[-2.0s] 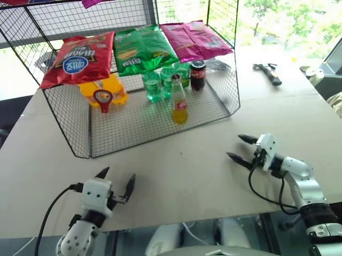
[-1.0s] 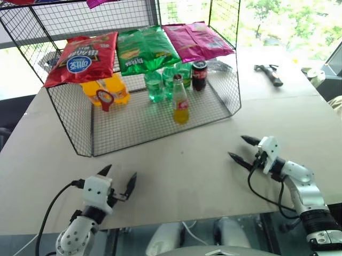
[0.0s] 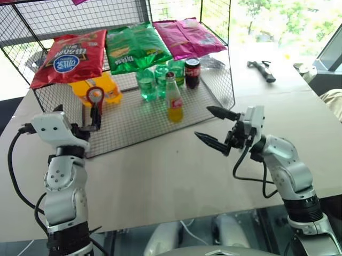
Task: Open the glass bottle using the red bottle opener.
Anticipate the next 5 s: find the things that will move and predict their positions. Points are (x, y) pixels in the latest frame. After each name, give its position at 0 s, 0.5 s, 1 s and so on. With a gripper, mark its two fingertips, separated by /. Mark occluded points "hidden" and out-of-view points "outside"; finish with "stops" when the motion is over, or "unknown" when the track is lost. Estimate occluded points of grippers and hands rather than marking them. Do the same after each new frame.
red bottle opener: (96, 99) (94, 100) (89, 97) (104, 94) (139, 111) (175, 129) (186, 135) (187, 136) (198, 148) (218, 116) (216, 105)
left gripper: (62, 104)/(95, 103) (81, 104)/(105, 102) (89, 101)/(95, 100) (107, 97)/(112, 95) (142, 114)/(146, 115) (176, 131)/(180, 134) (188, 138)/(191, 140) (190, 139)/(194, 141) (186, 135)/(192, 141) (160, 109)/(178, 117) (157, 96)/(179, 106)
right gripper: (206, 107)/(194, 132) (205, 106)/(192, 131) (204, 105)/(190, 131) (204, 106)/(190, 131) (195, 127)/(183, 148) (186, 147)/(177, 166) (179, 153)/(173, 171) (180, 156)/(178, 162) (193, 168)/(191, 172) (212, 129)/(210, 131) (210, 116)/(208, 118)

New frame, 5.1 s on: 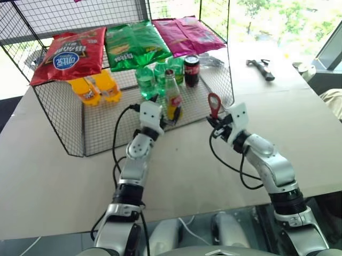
red bottle opener: (214, 105) (216, 92) (220, 90) (228, 86) (226, 85) (226, 85) (225, 87) (217, 89) (189, 94) (173, 105) (160, 115)
glass bottle of orange soda: (173, 98) (173, 98) (171, 99) (160, 118) (160, 133) (161, 135) (159, 137) stops
metal bottle cap: (169, 72) (168, 71) (168, 74) (154, 92) (156, 108) (157, 111) (152, 115) stops
left gripper: (158, 94)/(180, 105) (163, 91)/(184, 99) (166, 94)/(186, 98) (157, 114)/(178, 118) (154, 126)/(178, 131) (151, 117)/(179, 128) (148, 114)/(178, 123) (146, 119)/(172, 120) stops
right gripper: (209, 116)/(206, 117) (211, 102)/(208, 103) (215, 101)/(212, 102) (223, 96)/(219, 97) (220, 94)/(216, 96) (220, 95)/(217, 96) (219, 96)/(216, 98) (212, 98)/(209, 99) (190, 99)/(187, 101) (177, 102)/(175, 103) (166, 104)/(164, 106)

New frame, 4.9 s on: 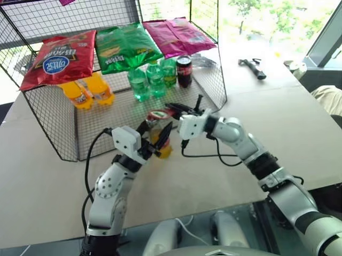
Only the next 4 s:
red bottle opener: (161, 114) (158, 117) (158, 118) (157, 113) (157, 109) (163, 100) (175, 99) (192, 117) (209, 134)
metal bottle cap: (152, 116) (152, 118) (152, 119) (153, 117) (154, 114) hidden (153, 212) (140, 199) (146, 183)
left gripper: (146, 120)/(172, 122) (146, 122)/(173, 123) (147, 122)/(173, 124) (147, 121)/(174, 122) (148, 120)/(174, 121) (149, 120)/(176, 123) (150, 123)/(179, 130) (140, 132)/(166, 142) (121, 145)/(145, 156)
right gripper: (166, 103)/(165, 106) (163, 106)/(162, 108) (161, 109)/(160, 111) (160, 99)/(159, 102) (159, 89)/(158, 92) (165, 84)/(164, 87) (177, 94)/(176, 98) (196, 118)/(191, 124) (217, 135)/(206, 147)

